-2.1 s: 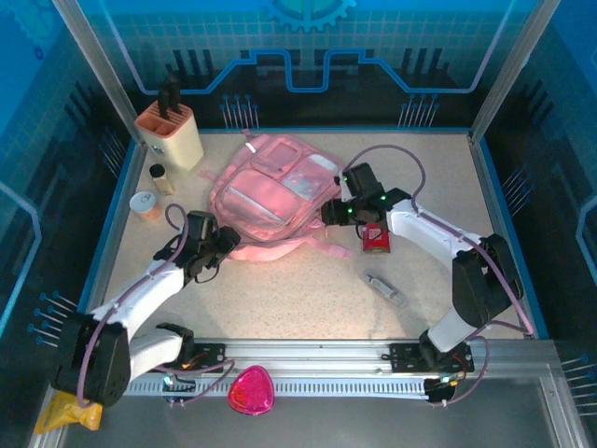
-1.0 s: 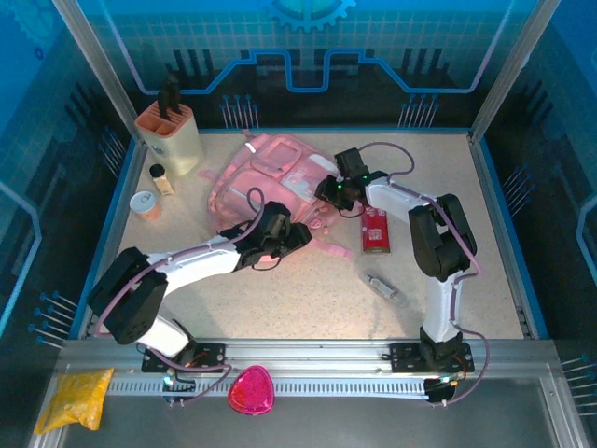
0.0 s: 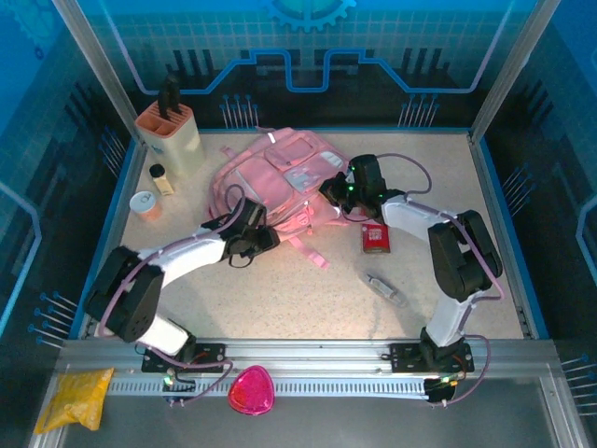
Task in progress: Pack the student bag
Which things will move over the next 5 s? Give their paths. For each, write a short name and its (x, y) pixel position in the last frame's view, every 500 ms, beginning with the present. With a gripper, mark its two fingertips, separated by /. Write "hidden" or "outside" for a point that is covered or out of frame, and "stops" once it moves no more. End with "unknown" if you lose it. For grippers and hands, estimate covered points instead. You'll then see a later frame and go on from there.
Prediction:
robot's left gripper: (263, 246)/(274, 241) (294, 226)/(309, 224) (304, 217)/(314, 216) (296, 207)/(310, 205) (288, 210)/(298, 209) (296, 213)/(309, 212) (299, 208)/(310, 206) (298, 203)/(301, 202) (294, 206)/(295, 206) (278, 218)/(283, 218) (300, 209)/(312, 207)

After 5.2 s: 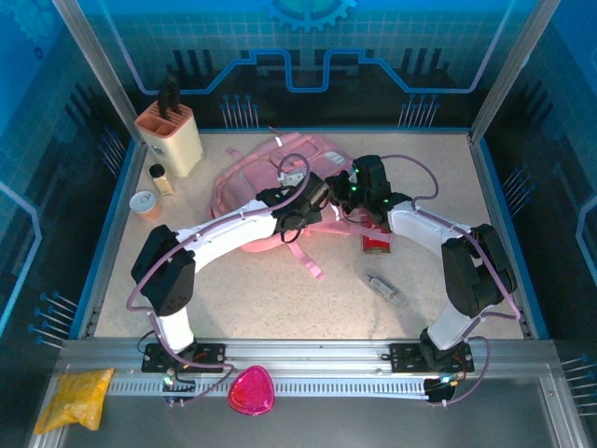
robot's left gripper: (297, 212)/(309, 210) (297, 205)/(305, 203) (303, 200)/(304, 200) (298, 204)/(298, 203) (295, 210)/(297, 210) (296, 210)/(300, 209) (296, 208)/(296, 208) (271, 227)/(271, 227) (267, 237)/(273, 236) (271, 236)/(272, 236) (272, 233)/(273, 233)
robot's right gripper: (320, 187)/(320, 187) (319, 188)/(319, 188) (321, 185)/(321, 185) (319, 187)/(319, 187) (317, 192)/(317, 192) (317, 192)/(317, 192) (317, 192)/(317, 192) (325, 188)/(325, 188) (326, 182)/(326, 182) (307, 204)/(315, 211) (305, 209)/(311, 213)

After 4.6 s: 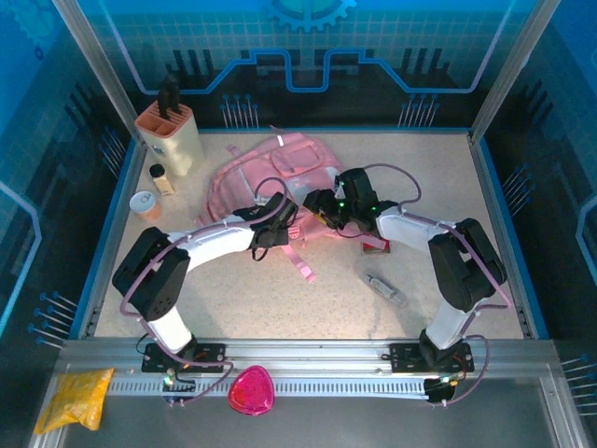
robot's left gripper: (271, 234)/(272, 234) (271, 232)/(271, 232) (249, 230)/(250, 230) (292, 233)/(292, 233) (293, 234)/(294, 234) (279, 236)/(280, 236) (274, 235)/(274, 235) (296, 238)/(297, 238) (297, 239)/(298, 239) (267, 243)/(267, 243) (243, 222)/(243, 222)
robot's right gripper: (305, 205)/(315, 215) (309, 211)/(310, 212) (319, 200)/(319, 200) (322, 175)/(330, 181) (302, 218)/(311, 225) (309, 217)/(309, 217) (316, 193)/(322, 197) (304, 214)/(315, 223) (303, 222)/(303, 223) (309, 214)/(309, 214) (310, 219)/(310, 219)

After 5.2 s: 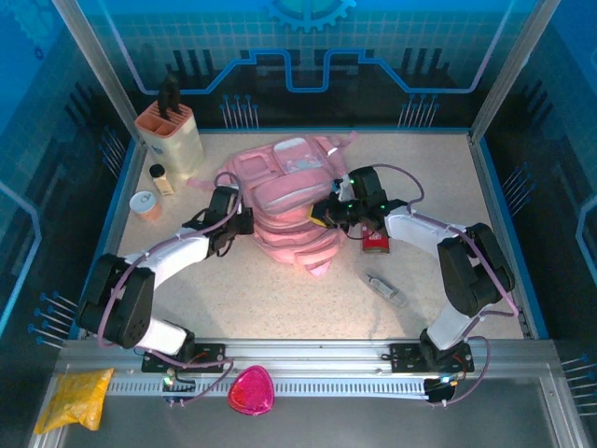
robot's left gripper: (244, 216)/(244, 216) (241, 210)/(241, 210) (215, 211)/(229, 206) (254, 223)/(271, 218) (338, 240)/(352, 240) (358, 243)/(362, 243) (361, 240)/(363, 240) (360, 240)/(360, 240) (360, 240)/(360, 240) (355, 237)/(361, 237) (315, 211)/(332, 217)
robot's right gripper: (310, 217)/(310, 217) (307, 215)/(307, 215) (300, 218)/(303, 221) (330, 224)/(345, 231) (382, 234)/(399, 245) (383, 241)/(396, 251) (380, 241)/(392, 251) (374, 236)/(386, 245) (374, 235)/(379, 239) (384, 233)/(384, 233) (386, 232)/(386, 232)

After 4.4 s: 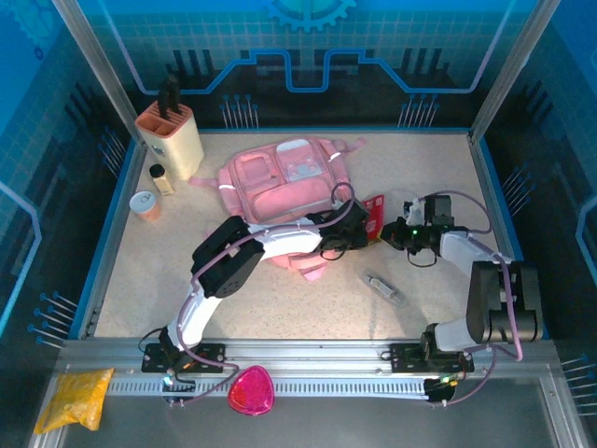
pink backpack: (289, 201) (289, 201) (289, 201) (289, 201) (294, 203) (301, 208) (303, 210) (304, 211) (304, 211) (305, 208) (308, 201)
red rectangular box: (369, 221) (369, 220) (368, 220) (367, 218) (350, 217) (327, 218) hidden hidden hidden hidden hidden
robot's left gripper: (357, 240)/(361, 239) (329, 217)/(344, 220) (291, 210)/(309, 223) (300, 216)/(306, 223) (303, 189)/(303, 189) (305, 183)/(306, 183) (310, 184)/(319, 186) (259, 211)/(276, 205) (255, 228)/(268, 220) (261, 233)/(268, 226) (273, 220)/(273, 219)
robot's right gripper: (379, 235)/(379, 235) (388, 230)/(388, 230) (377, 236)/(377, 236) (377, 234)/(377, 234) (369, 235)/(369, 235) (324, 219)/(324, 220) (329, 211)/(339, 215) (345, 238)/(359, 240) (327, 256)/(341, 256) (323, 246)/(338, 246) (324, 200)/(343, 203)

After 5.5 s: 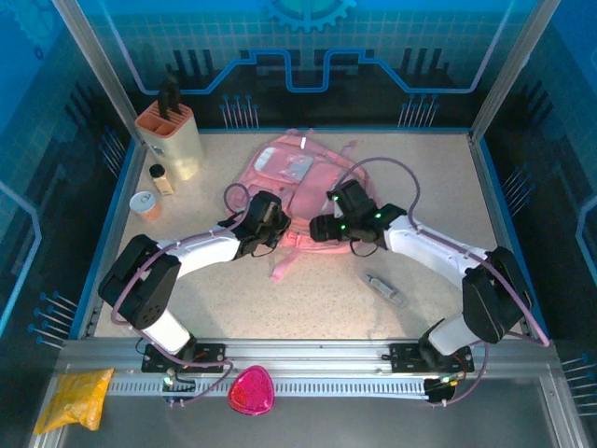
robot's left gripper: (286, 223)/(287, 222) (289, 222)/(290, 221) (289, 221)/(289, 220) (288, 219)/(289, 218) (289, 219)/(289, 218) (284, 216)/(285, 215) (275, 207)/(275, 206) (273, 226)/(281, 214) (295, 240)/(299, 233) (297, 234)/(298, 233) (296, 233)/(297, 233)
robot's right gripper: (316, 230)/(338, 227) (297, 246)/(309, 245) (301, 244)/(307, 243) (298, 242)/(303, 240) (303, 238)/(303, 238) (328, 246)/(328, 246) (332, 245)/(332, 245) (317, 250)/(317, 250) (317, 250)/(317, 250) (308, 242)/(315, 240) (309, 242)/(313, 240)

